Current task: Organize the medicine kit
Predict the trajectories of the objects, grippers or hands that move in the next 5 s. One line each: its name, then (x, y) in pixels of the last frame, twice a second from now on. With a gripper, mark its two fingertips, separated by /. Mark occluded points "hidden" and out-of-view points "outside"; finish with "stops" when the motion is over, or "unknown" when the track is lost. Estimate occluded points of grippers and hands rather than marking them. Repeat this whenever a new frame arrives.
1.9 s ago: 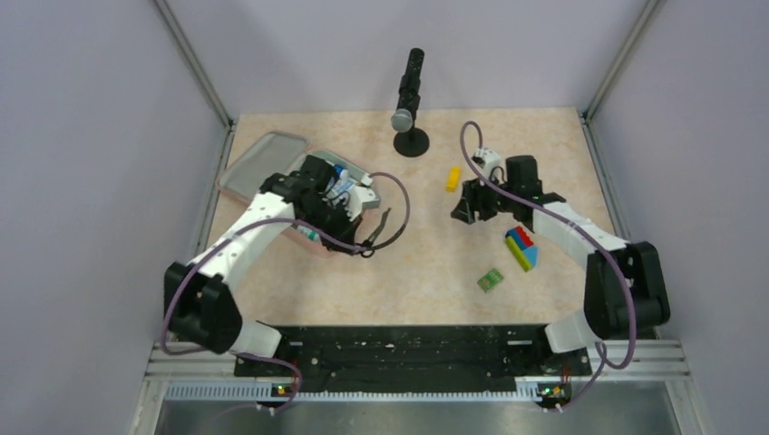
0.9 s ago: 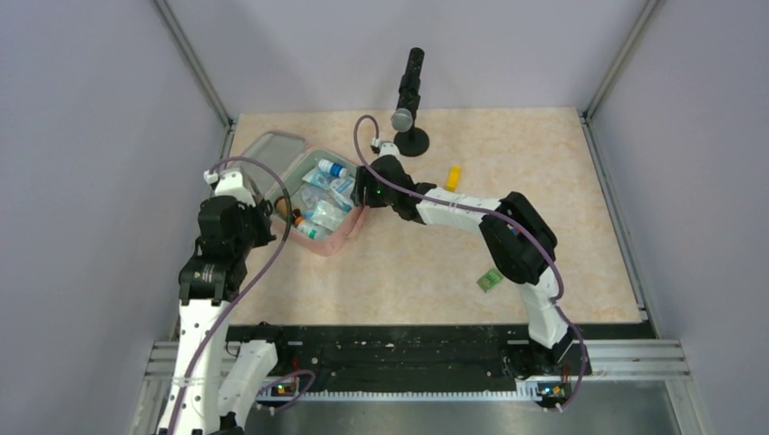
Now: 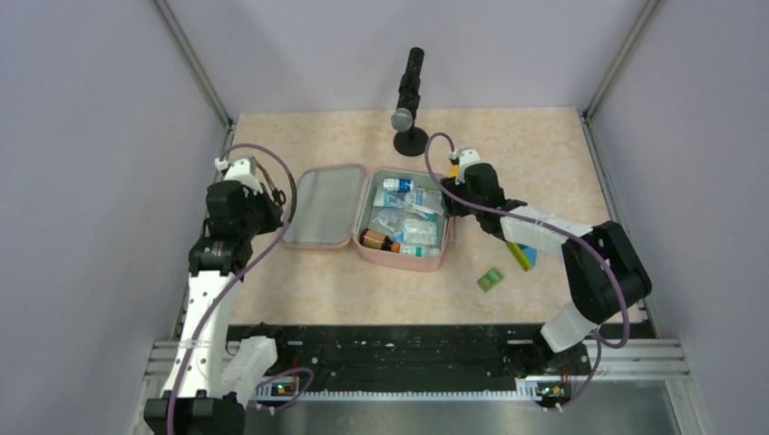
black-handled scissors: (269, 186) (281, 183) (281, 183) (298, 205) (306, 216) (307, 223) (301, 226) (294, 225) (292, 226) (296, 224) (300, 222)
robot's left gripper: (279, 209)/(279, 209) (291, 204)/(291, 204) (282, 204)/(282, 204) (295, 222)/(295, 222) (303, 229)/(303, 229) (302, 240)/(304, 235) (292, 245)/(297, 239) (284, 246)/(291, 241) (277, 236)/(287, 230) (294, 232)/(300, 228) (298, 228)/(301, 226)
robot's right gripper: (442, 203)/(461, 197) (428, 205)/(445, 188) (431, 217)/(445, 199) (432, 222)/(446, 204) (427, 225)/(440, 206) (422, 227)/(434, 208) stops

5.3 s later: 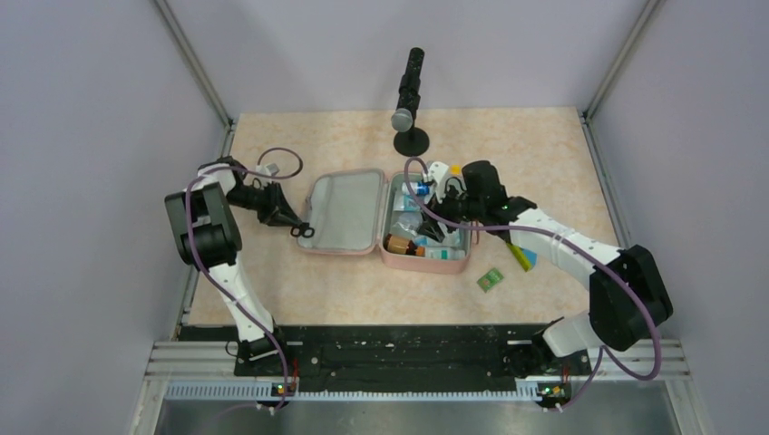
pink medicine kit case: (384, 220) (391, 219) (399, 218) (406, 218) (409, 219) (409, 219) (410, 219) (410, 219) (399, 214) (387, 204) (383, 199)
black-handled scissors: (303, 221) (311, 210) (326, 201) (343, 199) (347, 200) (350, 200) (352, 199) (355, 198) (345, 193) (351, 187) (364, 184)
robot's left gripper: (300, 224)/(302, 222) (302, 212)/(303, 210) (309, 202)/(310, 200) (317, 201)/(318, 200) (322, 203)/(322, 201) (322, 201)/(323, 199) (322, 200)/(323, 198) (325, 209)/(329, 201) (326, 203)/(327, 203) (306, 177)/(307, 177) (308, 175)/(309, 175)
robot's right gripper: (417, 230)/(429, 210) (391, 218)/(403, 198) (379, 214)/(393, 196) (348, 205)/(363, 186) (333, 185)/(360, 169) (342, 193)/(367, 179) (353, 194)/(353, 194) (351, 192)/(351, 192) (340, 205)/(364, 184) (407, 197)/(429, 168) (461, 262)/(465, 234)

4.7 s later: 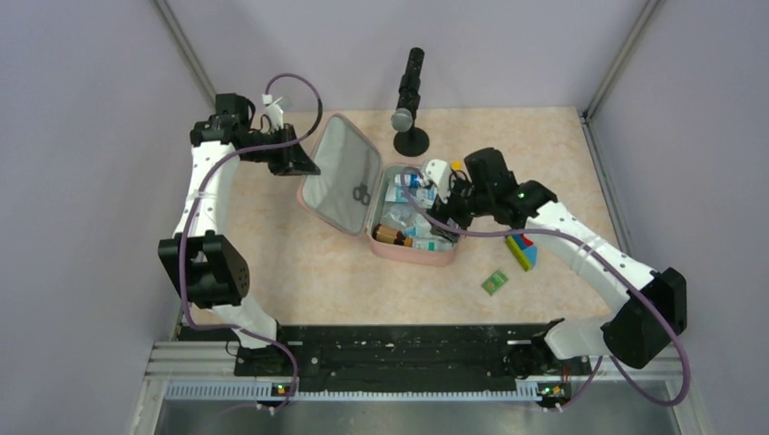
small green packet: (494, 284) (494, 284) hidden hidden hidden hidden hidden hidden hidden hidden (320, 161)
robot's left gripper: (317, 171)/(318, 171) (308, 179)/(309, 178) (310, 185)/(311, 184) (310, 185)/(310, 184) (309, 185)/(310, 185) (310, 185)/(310, 185) (309, 185)/(310, 185) (310, 185)/(310, 185) (310, 185)/(311, 185) (318, 184)/(318, 184) (319, 183)/(320, 183)
robot's right gripper: (432, 229)/(444, 202) (477, 277)/(476, 253) (495, 292)/(482, 273) (498, 287)/(484, 270) (499, 290)/(485, 274) (499, 290)/(486, 273) (498, 293)/(488, 279) (486, 270)/(480, 259) (403, 180)/(405, 167) (326, 162)/(329, 150) (314, 170)/(318, 159)

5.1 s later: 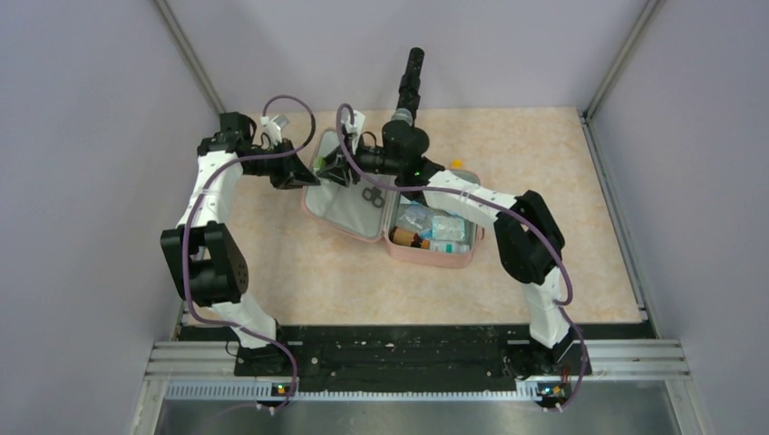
pink medicine kit case: (394, 203) (394, 203) (388, 201) (386, 201) (398, 202) (393, 213) (392, 223) (402, 231) (407, 236) stops
black-handled scissors: (375, 189) (375, 189) (369, 189) (362, 190) (365, 195) (361, 199) (358, 202) hidden hidden hidden hidden
small green packet: (321, 163) (363, 203) (356, 202) (352, 203) (359, 208) (354, 210) (350, 211) hidden hidden hidden hidden
robot's left gripper: (319, 183)/(320, 183) (319, 183)/(320, 183) (308, 183)/(309, 182) (317, 171)/(324, 168) (346, 169)/(350, 169) (340, 183)/(343, 184) (338, 189)/(346, 193) (344, 178)/(359, 189) (322, 229)/(336, 220) (336, 263)/(344, 245) (360, 244)/(365, 227)
robot's right gripper: (316, 174)/(320, 163) (322, 186)/(330, 168) (376, 163)/(388, 143) (440, 184)/(460, 173) (448, 196)/(468, 189) (455, 221)/(463, 218) (447, 223)/(464, 211) (467, 186)/(486, 182) (462, 179)/(478, 176) (433, 187)/(447, 180) (442, 210)/(456, 202)

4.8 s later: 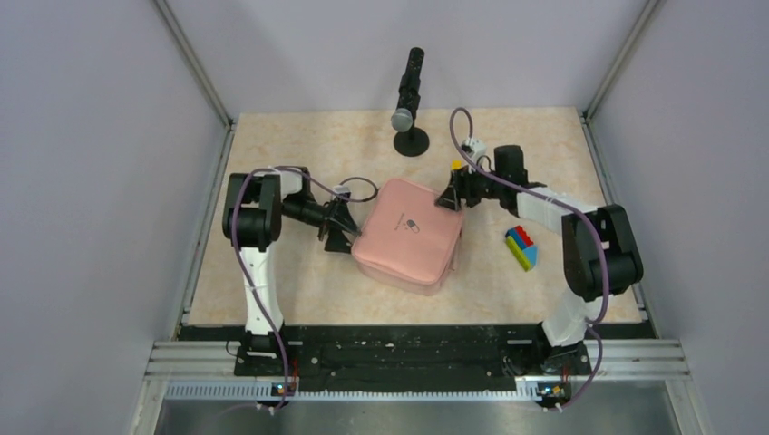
pink medicine kit case: (408, 236) (414, 244) (416, 246) (414, 249) (409, 257) (407, 258) (407, 258) (407, 258) (408, 258) (410, 255) (411, 245)
robot's left gripper: (356, 250)/(361, 233) (353, 225)/(357, 210) (298, 208)/(319, 199) (326, 245)/(335, 227) (353, 242)/(361, 226) (339, 197)/(349, 188) (328, 239)/(335, 226) (358, 249)/(363, 243) (337, 233)/(347, 228) (347, 266)/(357, 256) (354, 255)/(365, 246)
robot's right gripper: (436, 202)/(449, 195) (451, 234)/(467, 218) (467, 244)/(468, 213) (476, 259)/(465, 229) (447, 287)/(446, 259) (462, 232)/(469, 206) (450, 238)/(464, 222) (443, 242)/(460, 237) (445, 239)/(456, 238) (446, 222)/(453, 225) (444, 214)/(452, 216)

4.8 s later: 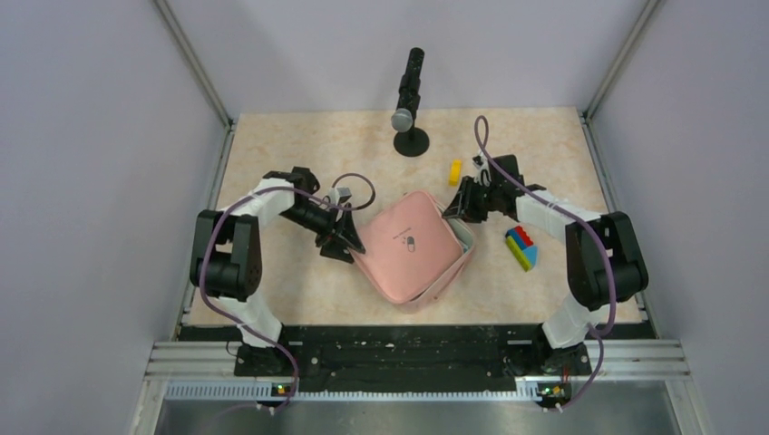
robot's left gripper: (355, 260)/(365, 251) (344, 201)/(354, 194) (332, 239)/(346, 227) (350, 247)/(362, 237) (360, 232)/(364, 226) (362, 231)/(366, 225) (349, 242)/(363, 243) (342, 247)/(357, 246) (333, 227)/(355, 236) (350, 257)/(357, 289) (331, 226)/(344, 253)
robot's right gripper: (444, 215)/(451, 217) (432, 218)/(451, 221) (441, 223)/(459, 221) (442, 234)/(460, 233) (441, 235)/(459, 234) (447, 227)/(460, 230) (453, 234)/(465, 235) (442, 255)/(454, 247) (445, 199)/(455, 189) (426, 192)/(434, 185) (434, 215)/(444, 209)

